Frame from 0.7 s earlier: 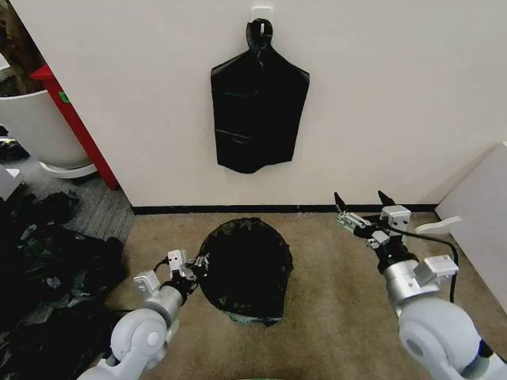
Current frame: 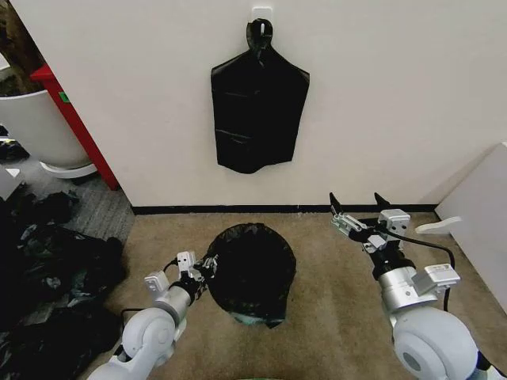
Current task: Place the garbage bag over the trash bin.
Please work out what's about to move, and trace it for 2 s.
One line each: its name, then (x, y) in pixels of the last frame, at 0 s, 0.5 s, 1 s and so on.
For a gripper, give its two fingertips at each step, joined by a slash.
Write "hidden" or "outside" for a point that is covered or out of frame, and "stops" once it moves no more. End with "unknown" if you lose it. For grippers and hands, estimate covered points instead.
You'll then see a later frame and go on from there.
robot's left gripper: (215, 252)/(219, 251) (199, 249)/(218, 247) (177, 228)/(210, 235) (126, 230)/(163, 236) (114, 248)/(151, 250)
robot's right gripper: (374, 193)/(336, 195) (374, 192)/(336, 193) (384, 216)/(347, 215) (400, 249)/(360, 244) (390, 249)/(350, 245)

